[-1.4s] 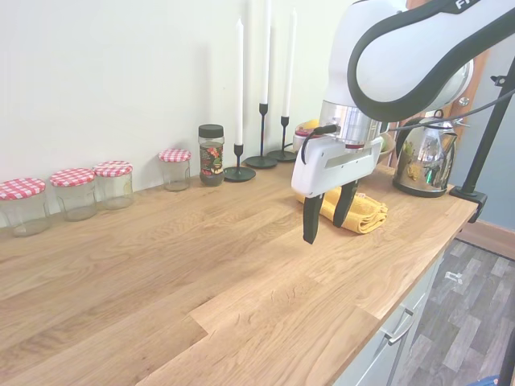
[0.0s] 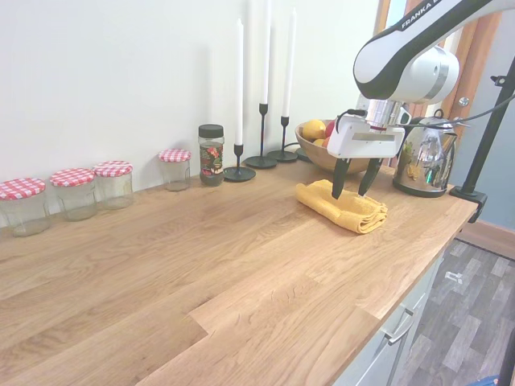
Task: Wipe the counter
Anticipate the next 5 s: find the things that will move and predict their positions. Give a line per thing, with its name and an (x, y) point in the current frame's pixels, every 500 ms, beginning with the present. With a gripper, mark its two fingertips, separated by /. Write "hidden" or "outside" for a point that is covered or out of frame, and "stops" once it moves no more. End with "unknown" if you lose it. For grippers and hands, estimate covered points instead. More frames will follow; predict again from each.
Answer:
folded yellow towel: (342, 207) (342, 207) (342, 207) (340, 207) (337, 207) (334, 208) (309, 218) (252, 241) (203, 274) (192, 284) (238, 246)
black two-finger robot gripper: (336, 198)/(361, 195) (340, 203)/(366, 199) (337, 210)/(363, 202) (337, 211)/(361, 203) (338, 211)/(355, 204) (337, 212)/(350, 205) (312, 222)/(325, 214) (257, 246)/(270, 235) (209, 277)/(224, 263) (199, 287)/(214, 272) (244, 250)/(257, 238)

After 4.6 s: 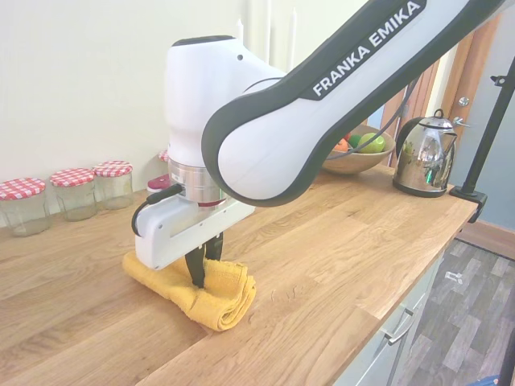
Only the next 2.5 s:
folded yellow towel: (192, 285) (250, 236) (297, 208) (318, 204) (329, 206) (339, 209)
black two-finger robot gripper: (199, 288)/(213, 273) (256, 240)/(268, 230) (301, 213)/(312, 205) (321, 209)/(335, 201) (330, 210)/(348, 203) (339, 212)/(361, 205)

